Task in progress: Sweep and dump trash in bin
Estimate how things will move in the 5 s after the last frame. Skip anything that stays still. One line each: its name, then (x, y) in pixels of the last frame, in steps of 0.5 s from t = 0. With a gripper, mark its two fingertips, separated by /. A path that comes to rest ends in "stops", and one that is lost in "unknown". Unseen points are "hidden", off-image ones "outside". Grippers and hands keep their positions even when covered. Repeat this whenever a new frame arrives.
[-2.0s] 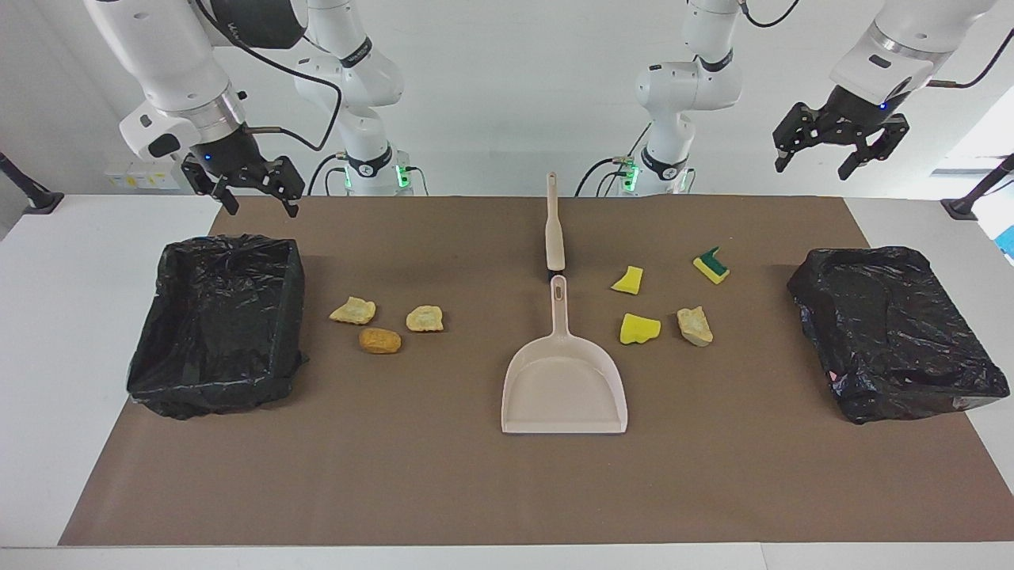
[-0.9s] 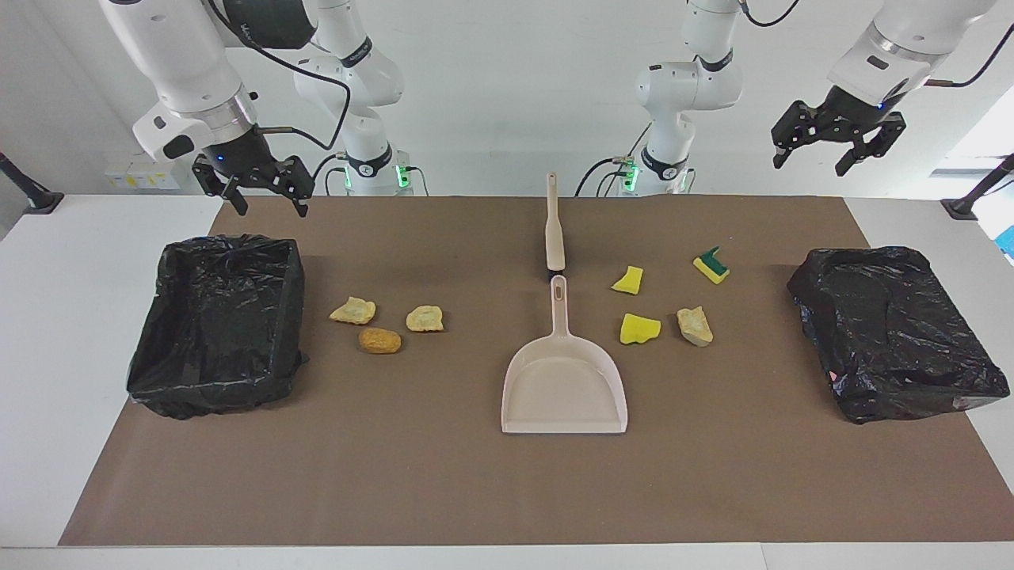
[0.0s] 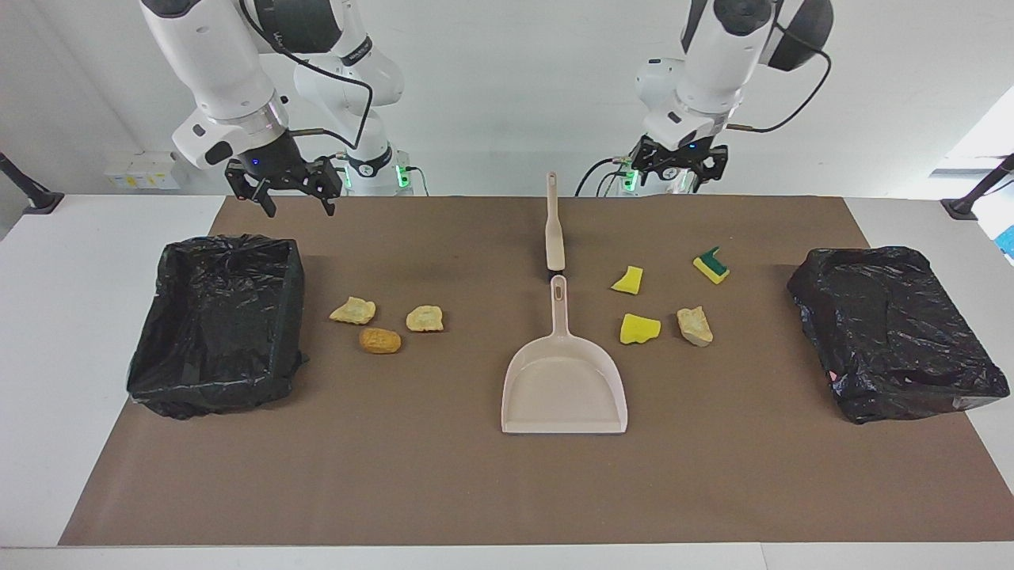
beige hand brush: (553, 226) (553, 226) (553, 226) (553, 226) (573, 240) (619, 255) (672, 272) (702, 279) (665, 309) (643, 312) (685, 282)
small yellow sponge wedge: (627, 280) (627, 280) (627, 280) (627, 280) (633, 281) (649, 281) hidden (702, 299) stops
larger yellow sponge piece: (639, 328) (639, 328) (639, 328) (639, 328) (639, 328) (639, 328) (639, 328) (639, 328) (639, 328) (636, 324) (679, 293)
piece of bread: (694, 326) (694, 326) (694, 326) (694, 326) (694, 326) (694, 326) (708, 336) stops
robot's left gripper: (650, 182)/(698, 188) (564, 184)/(605, 188) (533, 198)/(568, 202) (542, 206)/(561, 208) (560, 213)/(571, 213) (599, 222)/(610, 220) (651, 241)/(662, 238) (680, 240)/(692, 237) (641, 278)/(651, 277) (615, 288)/(625, 286) (659, 252)/(670, 249)
robot's right gripper: (274, 213)/(328, 212) (287, 216)/(341, 212) (290, 216)/(343, 212) (290, 216)/(344, 212) (290, 216)/(344, 212) (293, 216)/(347, 212) (360, 246)/(412, 242) (447, 270)/(496, 270) (517, 279)/(562, 282) (538, 302)/(578, 304) (547, 309)/(576, 310)

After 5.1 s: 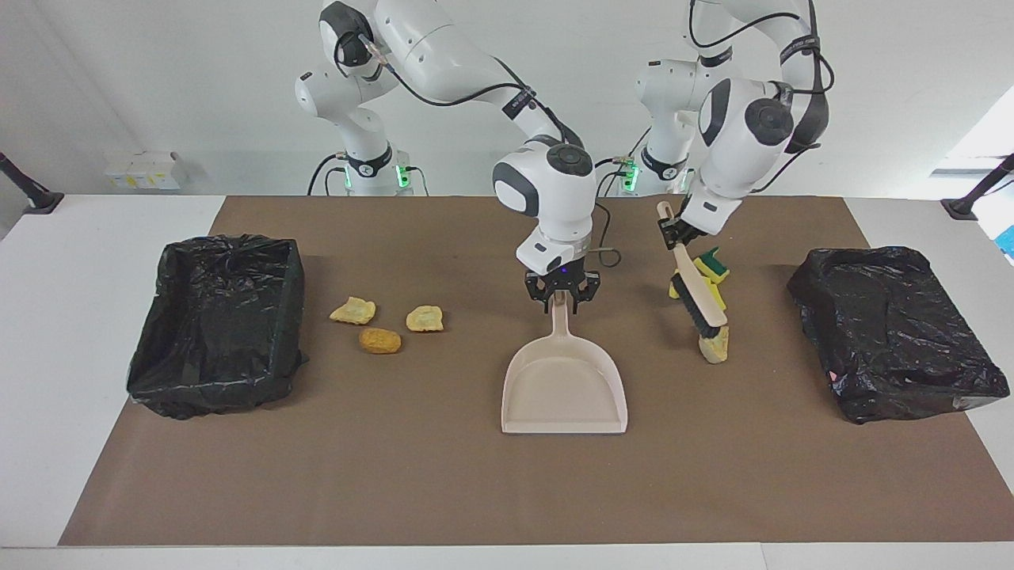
beige hand brush: (694, 275) (720, 261) (716, 271) (697, 296) (707, 311) (728, 311) (754, 306) (757, 315) (705, 324) (636, 309) (605, 281)
beige dustpan: (562, 372) (562, 375) (540, 366) (527, 339) (522, 325) (524, 320) (531, 320) (541, 318) stops
larger yellow sponge piece: (688, 287) (708, 271) (703, 281) (682, 307) (690, 321) (680, 335) (661, 347) (661, 347) (643, 346) (603, 343) (571, 337)
piece of bread: (715, 340) (715, 340) (715, 340) (715, 340) (717, 339) hidden (713, 340) (714, 341) (681, 335) (617, 317) (584, 299)
robot's left gripper: (669, 247)/(680, 245) (697, 227)/(708, 225) (700, 229)/(711, 227) (671, 261)/(681, 261) (676, 284)/(685, 284) (712, 281)/(722, 282) (735, 265)/(747, 266) (749, 285)/(761, 285) (700, 297)/(712, 297) (629, 273)/(640, 275) (584, 251)/(595, 252)
robot's right gripper: (547, 311)/(574, 312) (548, 314)/(562, 314) (495, 311)/(509, 305) (470, 299)/(477, 288) (459, 297)/(463, 286) (465, 300)/(468, 288) (474, 309)/(476, 297) (481, 307)/(482, 295) stops

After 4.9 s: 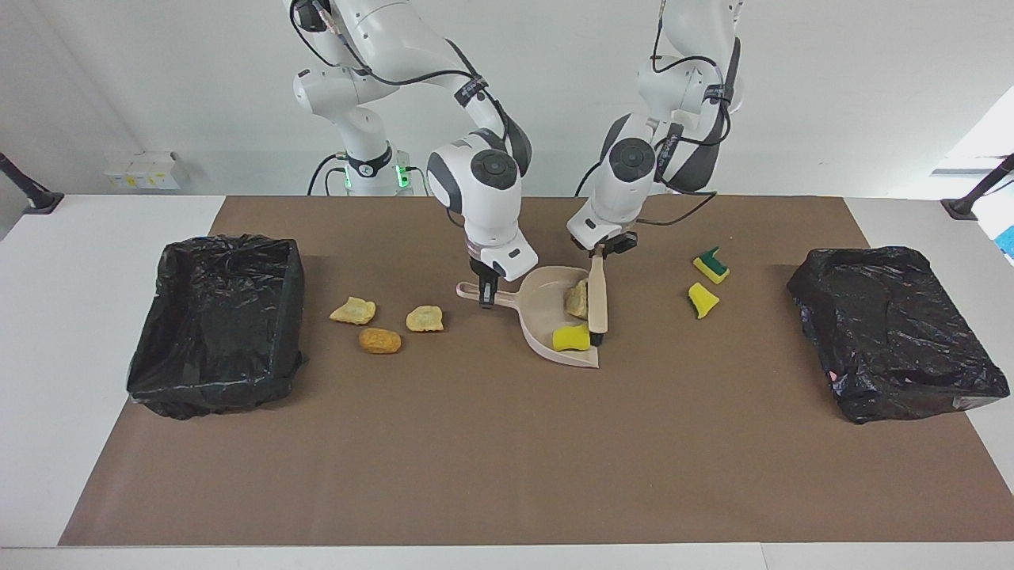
beige hand brush: (597, 290) (627, 257) (704, 238) (732, 215) (713, 245) (665, 272) (622, 268) (579, 262) (617, 266) (655, 301) (626, 308)
small yellow sponge wedge: (703, 299) (703, 299) (703, 299) (703, 299) (703, 299) (666, 328) (645, 334) (625, 337) (623, 337) (623, 337) (603, 328)
green and yellow sponge piece: (711, 266) (711, 266) (711, 266) (711, 266) (708, 275) (655, 302) (601, 298) (548, 292) stops
piece of bread: (580, 298) (597, 304) (591, 302) (594, 302) (597, 304) (597, 304) (573, 310) (547, 316) stops
robot's left gripper: (591, 255)/(602, 256) (607, 225)/(619, 224) (679, 204)/(690, 200) (708, 189)/(718, 183) (688, 219)/(697, 214) (644, 247)/(654, 244) (589, 240)/(600, 240) (563, 230)/(574, 231) (594, 215)/(605, 214) (656, 273)/(668, 273) (617, 273)/(628, 275)

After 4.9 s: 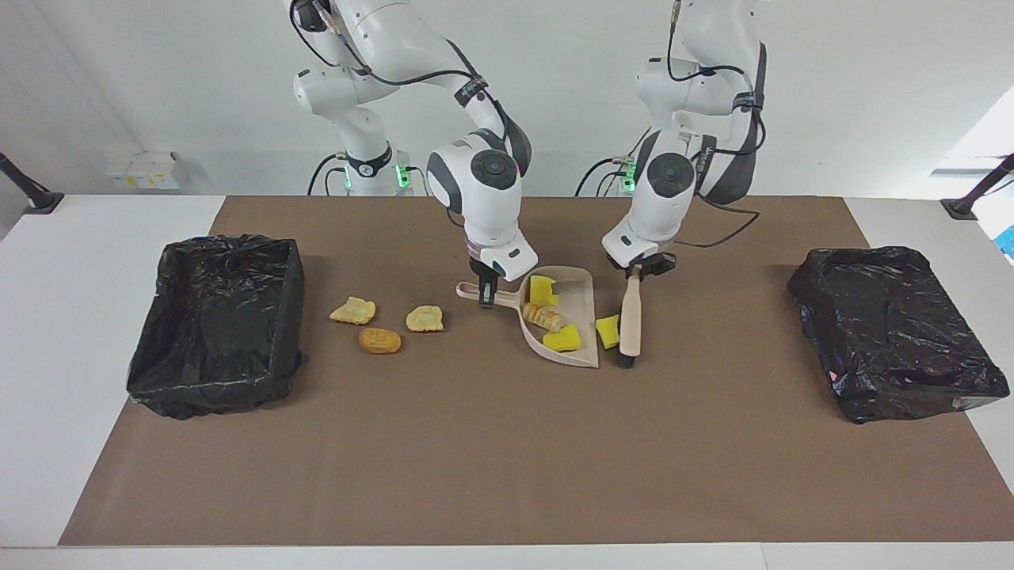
beige hand brush: (631, 310) (587, 290) (611, 281) (613, 271) (598, 225) (564, 197) (559, 199) stops
beige dustpan: (548, 315) (548, 315) (548, 315) (548, 315) (547, 315) (536, 318) (489, 315) (422, 316) (342, 311) (242, 295) (152, 285)
small yellow sponge wedge: (608, 331) (562, 309) (564, 309) (564, 309) (564, 309) (554, 312) (508, 309) (444, 310) (369, 304) (277, 290) (205, 286)
larger yellow sponge piece: (562, 339) (555, 334) (555, 334) (555, 334) (555, 334) (544, 337) (498, 336) (432, 339) (354, 335) (257, 320) (179, 312)
green and yellow sponge piece: (543, 290) (543, 287) (543, 287) (543, 287) (542, 287) (532, 289) (482, 285) (417, 287) (343, 281) (254, 262) (202, 251)
piece of bread: (545, 317) (539, 310) (539, 310) (539, 310) (539, 310) (529, 313) (479, 311) (412, 313) (335, 308) (242, 289) (189, 282)
robot's left gripper: (627, 276)/(639, 278) (586, 257)/(597, 259) (602, 245)/(613, 245) (602, 239)/(612, 238) (590, 197)/(600, 196) (550, 172)/(560, 171) (545, 173)/(555, 172) (545, 181)/(554, 180) (540, 184)/(563, 183) (558, 221)/(596, 223) (638, 265)/(685, 266)
robot's right gripper: (487, 307)/(488, 296) (487, 307)/(488, 296) (487, 307)/(488, 296) (487, 307)/(488, 296) (486, 308)/(488, 296) (475, 312)/(475, 300) (423, 313)/(424, 300) (354, 318)/(355, 304) (278, 318)/(281, 304) (154, 287)/(159, 273) (45, 262)/(52, 248)

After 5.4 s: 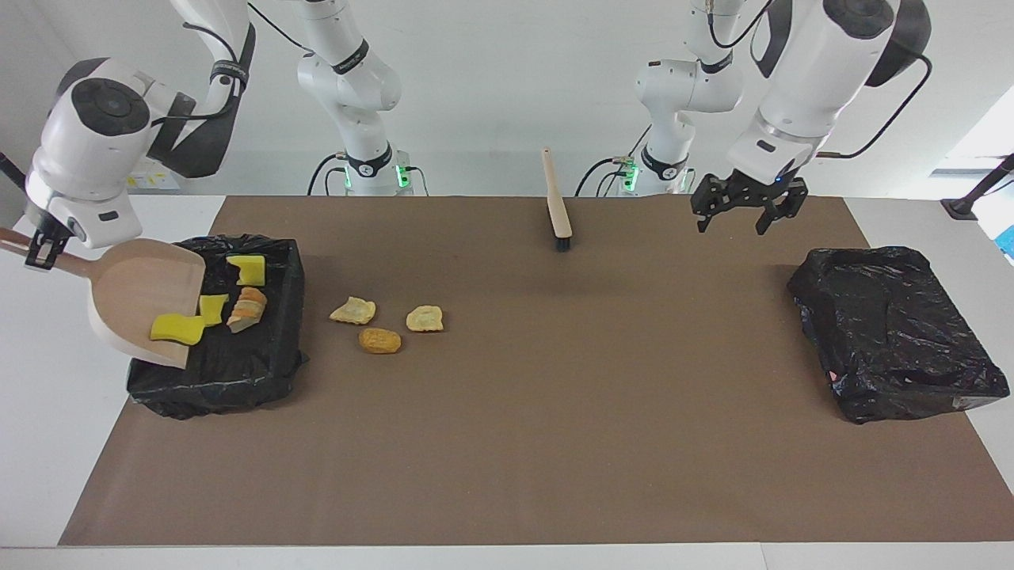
beige dustpan: (127, 296) (100, 282) (98, 268) (116, 276) (171, 288) (237, 301) (334, 336) (442, 353) (536, 364) (565, 365) (567, 367)
larger yellow sponge piece: (177, 328) (198, 337) stops
green and yellow sponge piece: (247, 269) (269, 268) (269, 268) (269, 268) hidden hidden (269, 268) stops
robot's left gripper: (701, 231)/(754, 232) (779, 194)/(836, 197) (776, 184)/(833, 187) stops
robot's right gripper: (37, 267)/(44, 251) (6, 242)/(12, 226) outside (44, 248)/(48, 232) (83, 251)/(90, 237) (144, 270)/(153, 257) (256, 289)/(269, 278) (396, 305)/(410, 297) (512, 299)/(526, 297) (546, 308)/(564, 307) (520, 300)/(565, 298)

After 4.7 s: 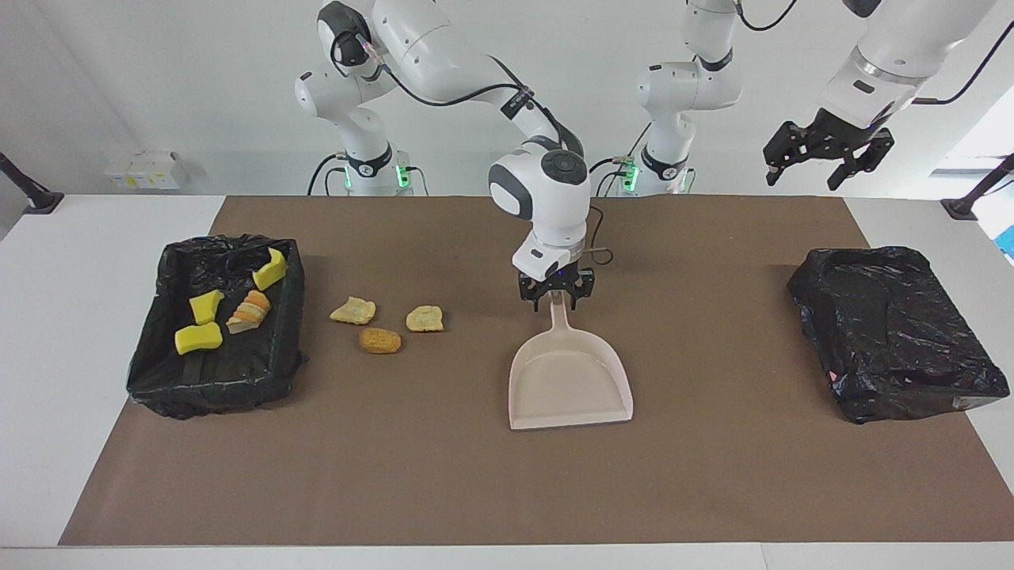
beige dustpan: (567, 367) (567, 367) (567, 367) (567, 367) (567, 367) (567, 367) (569, 367) (577, 368) (607, 373) (633, 366) (636, 354)
robot's left gripper: (774, 181)/(831, 185) (773, 181)/(830, 185) (768, 181)/(825, 185) (728, 199)/(785, 205) (601, 264)/(651, 268) (543, 317)/(586, 317) (537, 325)/(575, 325) (567, 326)/(582, 328) (633, 326)/(647, 334) (675, 327)/(685, 340) (679, 317)/(687, 331)
robot's right gripper: (537, 309)/(570, 308) (485, 303)/(532, 297) (386, 325)/(436, 311) (296, 326)/(352, 314) (223, 279)/(284, 276) (214, 238)/(271, 239) (224, 233)/(281, 233) stops

